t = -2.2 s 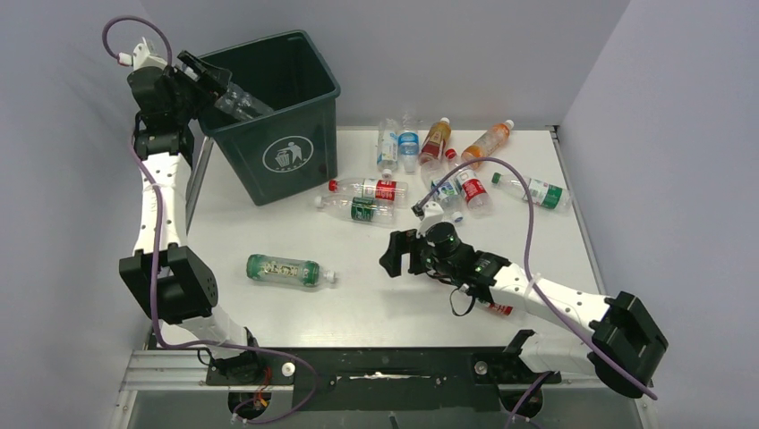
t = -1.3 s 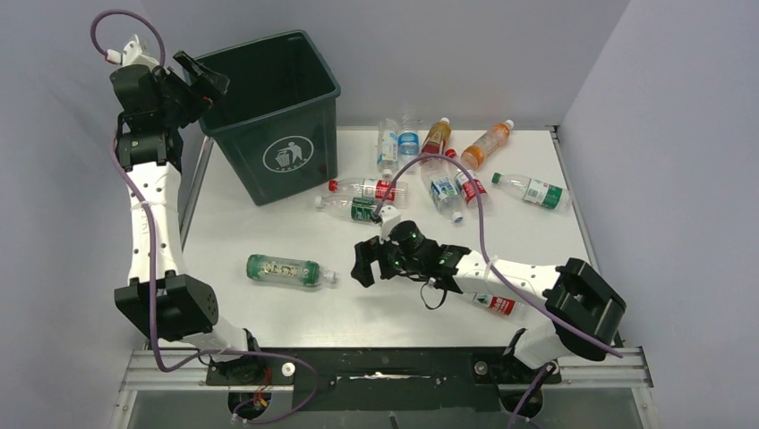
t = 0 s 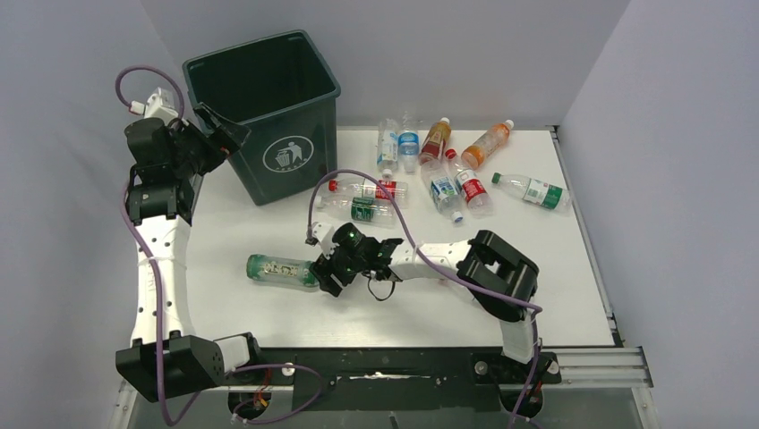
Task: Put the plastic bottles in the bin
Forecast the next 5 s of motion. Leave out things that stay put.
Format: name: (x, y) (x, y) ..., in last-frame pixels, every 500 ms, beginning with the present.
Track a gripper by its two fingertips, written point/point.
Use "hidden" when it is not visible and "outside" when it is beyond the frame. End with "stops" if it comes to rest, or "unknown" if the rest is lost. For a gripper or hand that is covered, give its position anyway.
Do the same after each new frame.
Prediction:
green tea bottle with white cap: (289, 271) (287, 274) (297, 270) (318, 261) (340, 240) (363, 215) (372, 198) (367, 193) (357, 196) (352, 195) (350, 190)
robot's left gripper: (223, 146)/(248, 128) (231, 148)/(256, 132) (244, 154)/(270, 138) (269, 159)/(295, 145) (294, 162)/(320, 151) (318, 183)/(340, 171) (339, 206)/(357, 190) (350, 209)/(362, 191) (355, 205)/(362, 186) (355, 205)/(362, 190) (355, 197)/(364, 187)
robot's right gripper: (322, 287)/(334, 267) (324, 290)/(330, 279) (331, 295)/(336, 285) (347, 284)/(354, 274) (378, 260)/(387, 253) (392, 241)/(402, 234) (396, 231)/(406, 225) (389, 229)/(399, 222) (379, 233)/(389, 225) (374, 235)/(384, 227) (364, 242)/(391, 222)

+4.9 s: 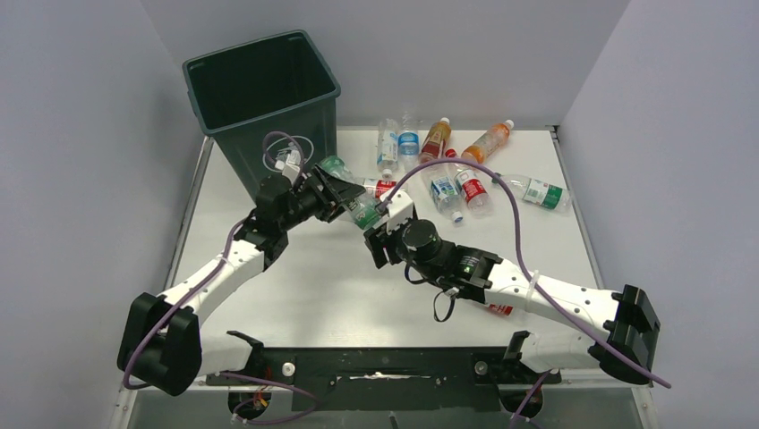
green tea bottle with white cap: (350, 193) (351, 173) (314, 129) (274, 93) (245, 73) (232, 68) (229, 71) (225, 66) (225, 69) hidden hidden
robot's left gripper: (355, 199)/(363, 188) (350, 174)/(361, 166) (317, 133)/(330, 126) (275, 84)/(291, 75) (240, 78)/(255, 67) (226, 69)/(241, 58) (226, 73)/(241, 62) (220, 71)/(235, 59) (225, 80)/(241, 67) (224, 89)/(247, 72) (212, 98)/(238, 79)
robot's right gripper: (367, 240)/(389, 225) (365, 242)/(398, 220) (381, 253)/(415, 234) (398, 268)/(433, 252) (422, 278)/(458, 264) (426, 284)/(459, 266) (431, 276)/(461, 255) (428, 284)/(456, 263) (432, 280)/(461, 260) (433, 282)/(459, 262) (433, 283)/(454, 267)

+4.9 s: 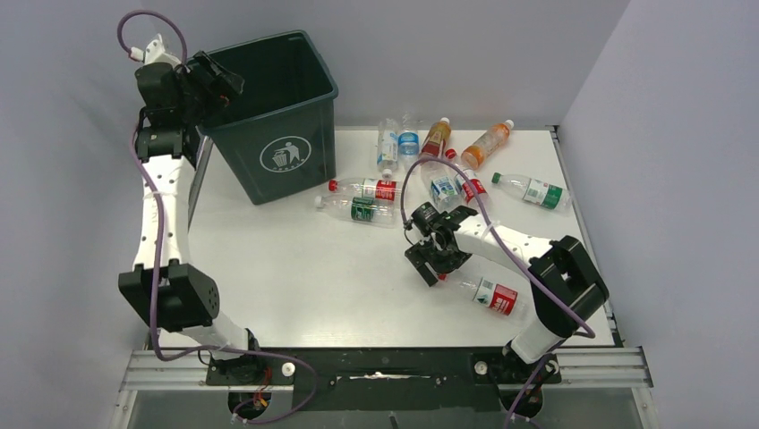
large red-label bottle with red cap: (486, 293) (486, 293) (478, 283) (470, 270) (458, 244) (445, 221) (426, 216) (407, 217) (395, 216) (391, 216) (382, 203)
robot's left gripper: (215, 98)/(240, 79) (213, 108)/(240, 90) (216, 117)/(243, 99) (260, 145)/(288, 133) (284, 175)/(312, 168) (336, 197)/(362, 202) (363, 203)/(389, 212) (374, 210)/(401, 221) (380, 213)/(406, 225) (386, 212)/(401, 219) (379, 200)/(396, 207)
robot's right gripper: (433, 283)/(455, 267) (438, 281)/(452, 271) (438, 273)/(448, 266) (427, 247)/(437, 240) (417, 219)/(428, 212) (406, 188)/(417, 182) (396, 180)/(407, 175) (382, 176)/(392, 173) (371, 172)/(381, 170) (371, 175)/(378, 174) (384, 172)/(404, 170)

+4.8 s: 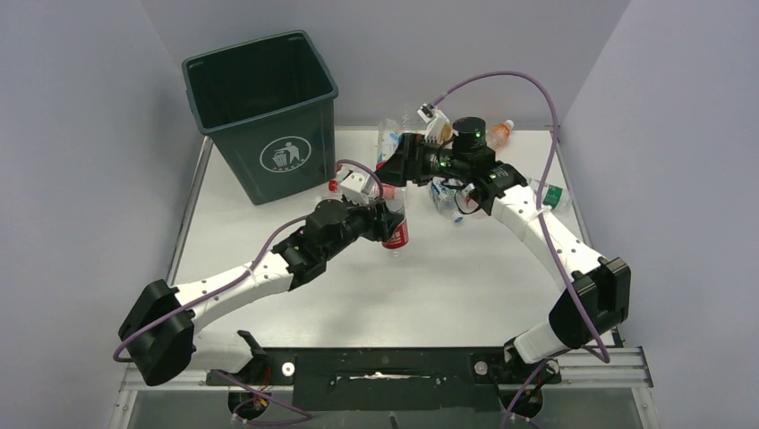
large red-label bottle with red cap: (391, 212) (363, 185) (328, 143) (288, 91) (257, 83) (237, 75) (217, 68) hidden hidden hidden hidden
clear bottle with dark green label and white cap: (356, 209) (356, 209) (356, 209) (356, 209) (356, 209) (354, 212) (353, 214) (350, 222) (345, 216) (344, 202) (351, 186)
robot's left gripper: (385, 207)/(401, 214) (361, 183)/(378, 189) (314, 128)/(332, 130) (281, 89)/(299, 89) (247, 84)/(263, 80) (234, 77)/(249, 72) (212, 66)/(228, 60) (200, 75)/(220, 64) (193, 80)/(217, 64) (200, 83)/(223, 70) (256, 133)/(269, 119)
robot's right gripper: (373, 176)/(391, 173) (410, 165)/(431, 167) (402, 173)/(424, 174) (368, 197)/(393, 187) (364, 211)/(387, 194) (361, 227)/(382, 206) (360, 233)/(377, 216) (358, 244)/(372, 230) (359, 246)/(373, 232) (359, 236)/(374, 222) (363, 223)/(380, 209)

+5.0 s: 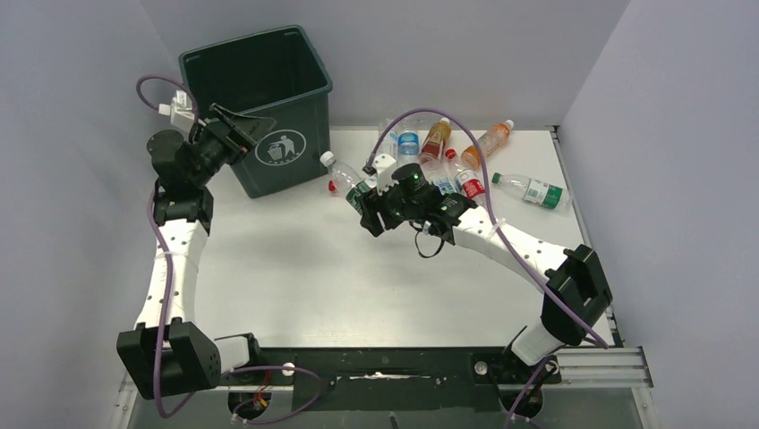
clear bottle with dark green label and white cap: (351, 185) (356, 173) (357, 162) (358, 159) (359, 159) (361, 155) (335, 125) (300, 94) (257, 76) (231, 64) (226, 71)
robot's left gripper: (260, 133)/(274, 120) (304, 150)/(316, 139) (341, 165)/(355, 155) (356, 170)/(371, 162) (361, 165)/(371, 160) (358, 159)/(370, 154) (332, 127)/(345, 122) (295, 92)/(307, 86) (245, 69)/(256, 60) (227, 64)/(235, 54) (220, 74)/(229, 63)
robot's right gripper: (363, 222)/(380, 208) (366, 212)/(384, 198) (365, 201)/(383, 188) (364, 202)/(383, 188) (363, 203)/(387, 185) (369, 217)/(398, 196) (373, 223)/(403, 203) (378, 213)/(408, 196) (381, 203)/(410, 190) (386, 186)/(413, 176) (380, 189)/(404, 178)

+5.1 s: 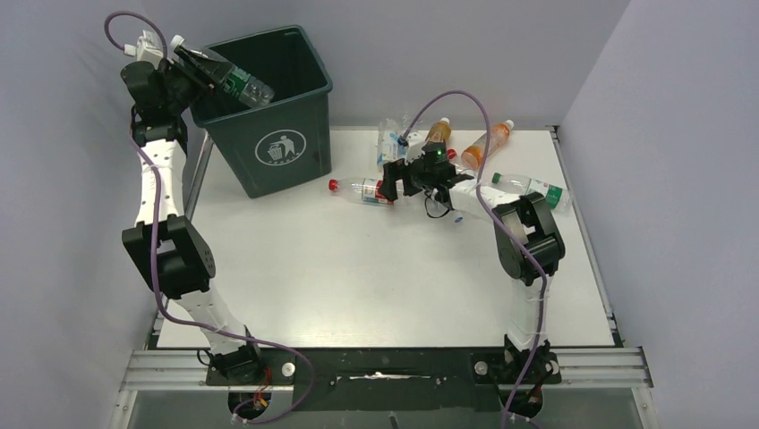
clear bottle with dark green label and white cap: (225, 73) (296, 106) hidden hidden hidden hidden hidden hidden hidden hidden hidden
slim red-label bottle with red cap: (369, 190) (369, 187) (363, 192) (363, 207) (367, 212) (379, 193) (387, 182) (389, 168) stops
robot's left gripper: (220, 77)/(230, 65) (220, 89)/(237, 71) (206, 83)/(226, 65) (248, 114)/(269, 100) (288, 141)/(310, 130) (308, 148)/(328, 137) (333, 164)/(351, 153) (366, 176)/(383, 166) (375, 178)/(393, 169) (385, 180)/(402, 171) (389, 178)/(403, 172)
robot's right gripper: (380, 190)/(403, 179) (377, 199)/(400, 188) (368, 213)/(385, 203) (365, 221)/(380, 210) (376, 239)/(393, 228) (384, 226)/(403, 215) (393, 213)/(412, 202) (393, 204)/(412, 192) stops

